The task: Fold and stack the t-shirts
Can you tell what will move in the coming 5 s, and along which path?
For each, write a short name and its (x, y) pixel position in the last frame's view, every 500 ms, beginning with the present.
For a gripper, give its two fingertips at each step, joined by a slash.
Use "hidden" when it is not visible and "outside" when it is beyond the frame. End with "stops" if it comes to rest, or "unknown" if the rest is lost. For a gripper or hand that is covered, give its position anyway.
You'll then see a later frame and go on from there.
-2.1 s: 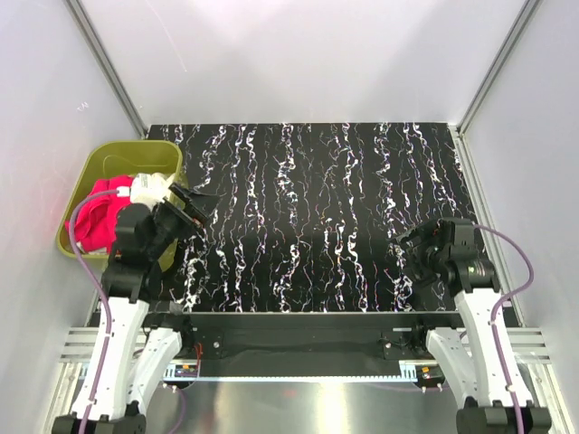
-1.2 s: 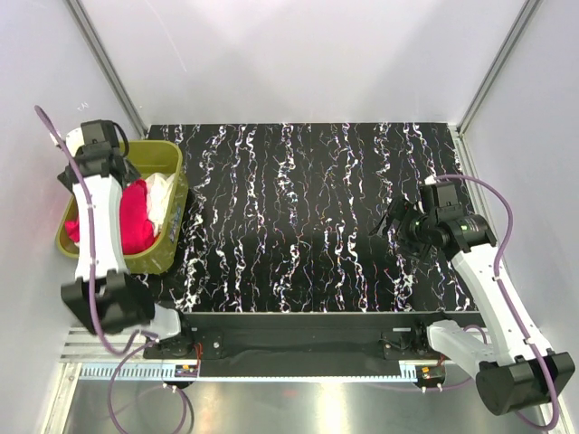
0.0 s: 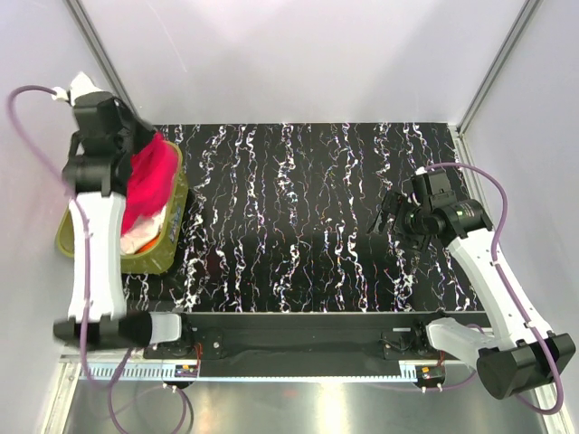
red t-shirt: (140, 184) (216, 184) (306, 172) (304, 249) (308, 265) (307, 258) (305, 216) (303, 173) (298, 223) (258, 274) (251, 284)
robot's left gripper: (144, 124)/(144, 124) (211, 115)/(211, 115) (291, 112)/(291, 112) (235, 230)/(257, 228) (256, 255)/(277, 256) (263, 274)/(279, 279) (271, 282)/(271, 282) (239, 153)/(239, 153) (233, 231)/(233, 231) (221, 220)/(221, 220) (230, 234)/(230, 234)
robot's right gripper: (370, 233)/(397, 245) (366, 234)/(392, 248) (360, 230)/(385, 246) (360, 238)/(384, 255) (364, 234)/(383, 246) (352, 229)/(361, 235) (358, 227)/(358, 227) (376, 132)/(376, 132) (387, 206)/(387, 206) (401, 211)/(404, 213) (305, 280)/(325, 281)

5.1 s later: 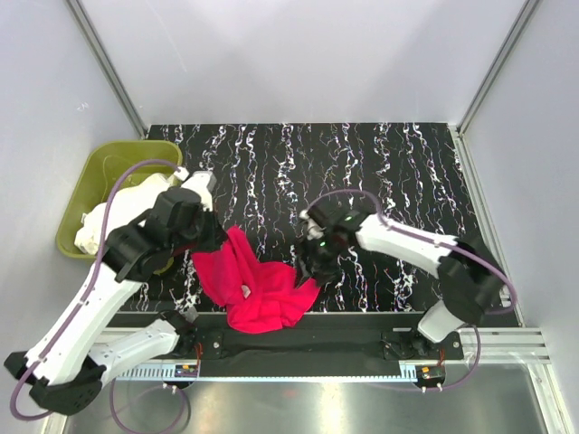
red t-shirt: (251, 285) (252, 287) (247, 281) (246, 274) (281, 271) (308, 242) (312, 228) (312, 226) (312, 226) (312, 226) (314, 231)
robot's left gripper: (226, 235)/(226, 235) (207, 246)/(207, 246) (200, 250)/(200, 250) (197, 242)/(197, 242) (187, 220)/(187, 220) (231, 174)/(239, 176) (224, 202)/(247, 209) (254, 242)/(277, 248) (272, 247)/(283, 249) (274, 237)/(274, 237) (251, 218)/(251, 218)
robot's right gripper: (297, 286)/(315, 286) (268, 317)/(281, 312) (278, 313)/(278, 313) (310, 261)/(310, 261) (365, 227)/(365, 227) (384, 179)/(384, 179) (376, 209)/(397, 215) (390, 241)/(404, 247) (399, 249)/(409, 257) (404, 255)/(412, 262) (406, 261)/(409, 264)

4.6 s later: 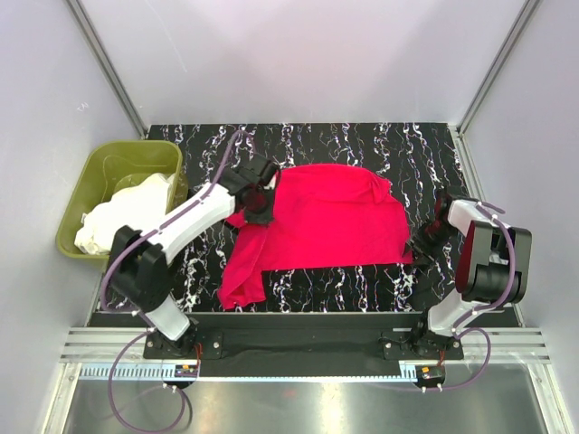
red t-shirt: (312, 226) (315, 232) (319, 231) (321, 228) (321, 228) (321, 228) (323, 228) stops
robot's left gripper: (268, 225)/(268, 225) (240, 216)/(240, 216) (209, 205)/(224, 205) (207, 239)/(228, 238) (221, 293)/(238, 286) (232, 288)/(236, 286) (230, 272)/(230, 272) (242, 270)/(242, 270) (245, 264)/(245, 264) stops
robot's right gripper: (404, 257)/(412, 264) (408, 262)/(409, 262) (445, 265)/(445, 265) (434, 261)/(434, 261) (431, 258)/(432, 259) (429, 257)/(431, 259) (423, 251)/(435, 264) (432, 257)/(442, 269) (437, 269)/(443, 277) (441, 267)/(447, 277) (442, 269)/(442, 269)

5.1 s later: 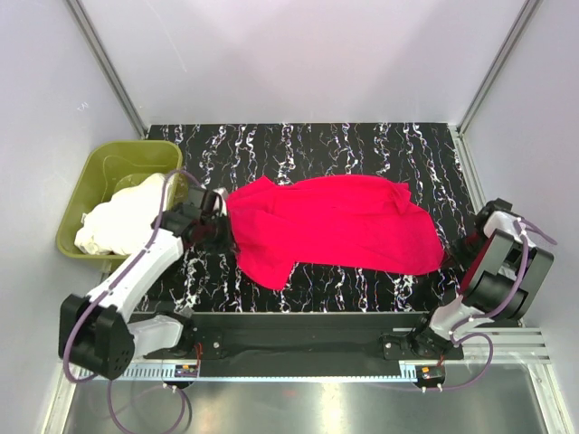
red t-shirt: (326, 227) (320, 205) (294, 181) (271, 244) (308, 252) (328, 223) (329, 199) (307, 137) (303, 161) (319, 221) (337, 210)
robot's left gripper: (238, 250)/(238, 250) (220, 180)/(220, 180) (176, 113)/(176, 113) (54, 184)/(54, 184) (189, 104)/(189, 104) (250, 137)/(250, 137) (247, 118)/(247, 118) (191, 27)/(191, 27) (101, 46)/(101, 46) (199, 50)/(199, 50) (248, 135)/(248, 135)
robot's right gripper: (443, 267)/(443, 267) (439, 200)/(439, 200) (454, 154)/(454, 154) (475, 168)/(475, 168) (452, 154)/(452, 154) (421, 165)/(421, 165) (425, 147)/(425, 147) (462, 98)/(462, 98) (508, 97)/(508, 97) (466, 110)/(466, 110) (427, 148)/(427, 148)

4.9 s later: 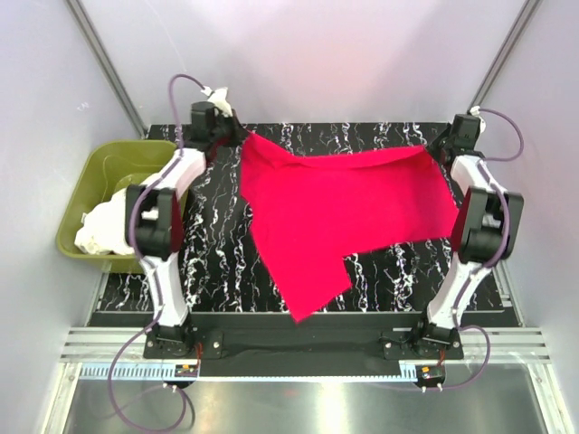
red t-shirt: (337, 211) (342, 201) (346, 200) (348, 203) stops
robot's left gripper: (247, 133)/(247, 133) (256, 139)/(256, 139) (255, 132)/(255, 132) (265, 153)/(265, 153) (262, 173)/(262, 173) (260, 182)/(260, 182) (260, 184)/(260, 184) (261, 189)/(261, 189) (255, 183)/(255, 183) (257, 193)/(262, 189) (240, 166)/(256, 160)
robot's right gripper: (428, 147)/(428, 147) (431, 135)/(431, 135) (432, 129)/(432, 129) (438, 130)/(438, 130) (438, 135)/(438, 135) (434, 149)/(434, 149) (436, 152)/(436, 152) (438, 149)/(438, 149) (441, 148)/(441, 148) (443, 149)/(443, 150) (436, 169)/(445, 181)

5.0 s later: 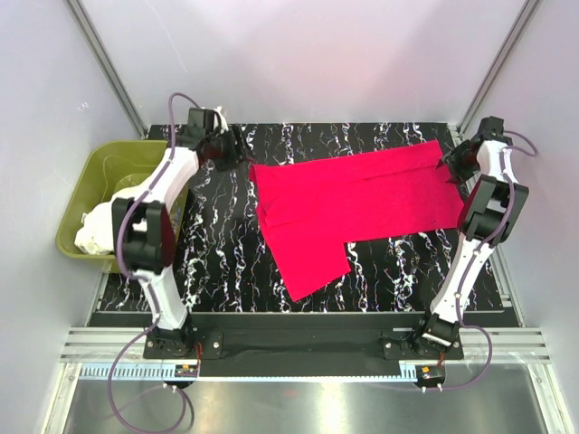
red t-shirt: (351, 206) (350, 206) (348, 205) (346, 205) (346, 204) (344, 207) (339, 217) (334, 235) stops
robot's left gripper: (240, 166)/(256, 160) (246, 175)/(262, 169) (251, 173)/(251, 173) (230, 184)/(245, 178) (290, 216)/(300, 216) (281, 226)/(293, 225) (265, 242)/(278, 241) (250, 242)/(270, 242) (270, 235)/(281, 237) (276, 233)/(287, 235) (280, 233)/(282, 233)
robot's right gripper: (436, 169)/(445, 181) (369, 187)/(378, 193) (334, 208)/(340, 211) (352, 212)/(362, 215) (396, 190)/(408, 198) (391, 213)/(403, 219) (386, 236)/(398, 245) (367, 216)/(387, 228) (327, 212)/(334, 219) (323, 219)/(325, 220) (311, 218)/(314, 221)

